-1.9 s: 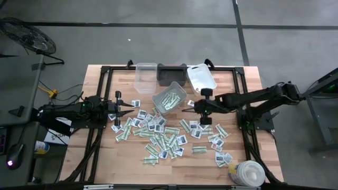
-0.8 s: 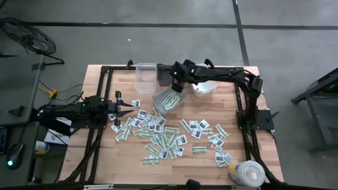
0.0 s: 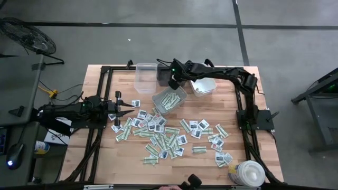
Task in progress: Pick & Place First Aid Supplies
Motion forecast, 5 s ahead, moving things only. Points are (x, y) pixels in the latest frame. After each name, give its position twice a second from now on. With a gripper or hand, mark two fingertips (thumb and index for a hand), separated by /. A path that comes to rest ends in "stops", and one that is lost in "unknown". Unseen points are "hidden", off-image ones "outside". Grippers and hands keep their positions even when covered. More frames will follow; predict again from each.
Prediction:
robot's right gripper: (177, 76)/(178, 74) (184, 84)/(187, 80) (196, 110)/(198, 105) (197, 122)/(196, 118) (196, 122)/(196, 118) (197, 125)/(197, 121) (196, 126)/(196, 121) (197, 125)/(196, 120) (196, 123)/(195, 119) (196, 122)/(196, 122) (194, 124)/(194, 124)

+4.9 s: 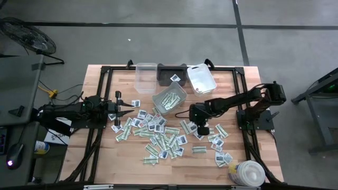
white square wipe packet: (193, 126) (192, 126) (192, 126) (192, 126) (193, 125) (189, 116) (181, 93) hidden hidden hidden hidden
robot's right gripper: (194, 124)/(194, 124) (193, 122)/(193, 121) (193, 125)/(192, 120) (193, 124)/(193, 123) (194, 124)/(194, 124) (189, 115)/(189, 115) (183, 90)/(183, 90) (178, 76)/(178, 76) (180, 75)/(180, 75) (181, 74)/(183, 73) (180, 80)/(183, 79)

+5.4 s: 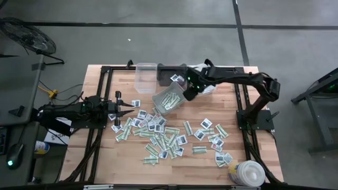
white square wipe packet: (206, 123) hidden hidden (206, 123) hidden hidden hidden (202, 119) (190, 101) (179, 83) (178, 78)
human hand: outside outside outside outside outside outside outside outside outside (170, 189)/(178, 188) (172, 182)/(180, 186)
robot's right gripper: (192, 93)/(195, 91) (204, 112)/(206, 109) (205, 125)/(207, 122) (203, 126)/(206, 121) (201, 128)/(204, 123) (202, 126)/(203, 122) (202, 123)/(202, 123) (198, 117)/(198, 117) (188, 97)/(188, 97) (174, 77)/(174, 77) (174, 76)/(175, 76)

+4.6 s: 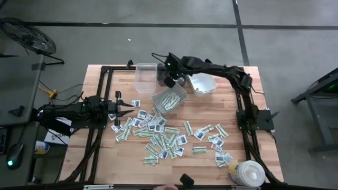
human hand: (170, 189)/(178, 188) (173, 179)/(180, 185) (175, 177)/(182, 184) outside outside outside outside outside outside outside outside
robot's right gripper: (172, 75)/(172, 75) (177, 76)/(177, 76) (178, 77)/(180, 76) (177, 80)/(180, 78) (183, 95)/(184, 91) (187, 116)/(186, 112) (193, 133)/(191, 129) (192, 136)/(191, 132) (191, 137)/(190, 134) (192, 139)/(191, 135) (192, 137)/(192, 137)

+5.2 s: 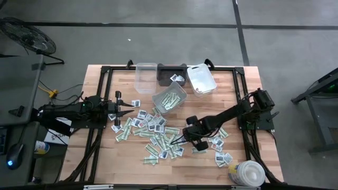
green-white wrapped bandage: (189, 130) (187, 127) (184, 113) (177, 102) (171, 101) stops
robot's right gripper: (191, 136)/(191, 136) (189, 130)/(189, 130) (186, 116)/(186, 116) (176, 101)/(176, 101) (171, 102)/(171, 102) (170, 103)/(171, 102) (170, 103)/(173, 100) (188, 110)/(192, 108) (202, 123)/(207, 121) (208, 126)/(212, 124) (207, 128)/(211, 126)

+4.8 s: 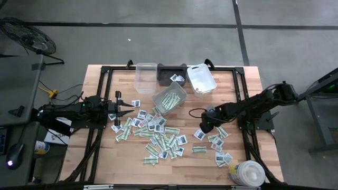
white square wipe packet: (200, 135) (200, 135) (199, 133) (198, 133) (193, 132) stops
green-white wrapped bandage: (206, 129) (206, 129) (206, 128) (205, 127) (199, 117) (184, 108) (171, 100) stops
robot's right gripper: (208, 127)/(212, 125) (208, 128)/(211, 126) (210, 127)/(211, 126) (208, 126)/(208, 126) (201, 115)/(201, 115) (186, 106)/(186, 106) (173, 98)/(173, 98) (171, 98)/(171, 98) (171, 98)/(171, 98) (173, 100)/(176, 95) (190, 106)/(192, 101)

